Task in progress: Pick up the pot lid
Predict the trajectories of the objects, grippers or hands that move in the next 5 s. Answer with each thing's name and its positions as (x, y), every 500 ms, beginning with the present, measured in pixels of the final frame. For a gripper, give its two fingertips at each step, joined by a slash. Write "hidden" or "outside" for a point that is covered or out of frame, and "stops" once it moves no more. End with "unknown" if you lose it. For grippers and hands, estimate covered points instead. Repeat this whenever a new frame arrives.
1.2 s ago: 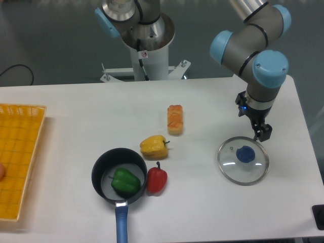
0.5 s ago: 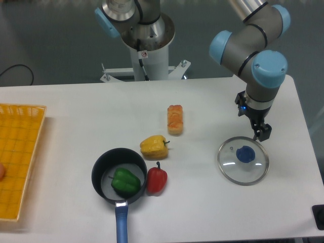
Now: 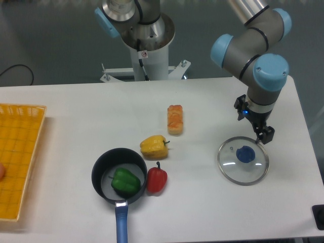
glass pot lid with blue knob: (243, 160) (243, 160) (243, 160) (243, 160) (243, 160) (243, 160) (243, 160) (243, 160) (243, 161) (245, 155) (247, 145)
gripper: (256, 141)/(239, 121) (261, 147)/(242, 128) (253, 161)/(234, 142) (253, 162)/(235, 142) (252, 166)/(234, 146) (252, 167)/(234, 147) (251, 167)/(235, 149) (250, 165)/(237, 151) (249, 164)/(237, 152) (250, 163)/(238, 151) (251, 155)/(240, 142)

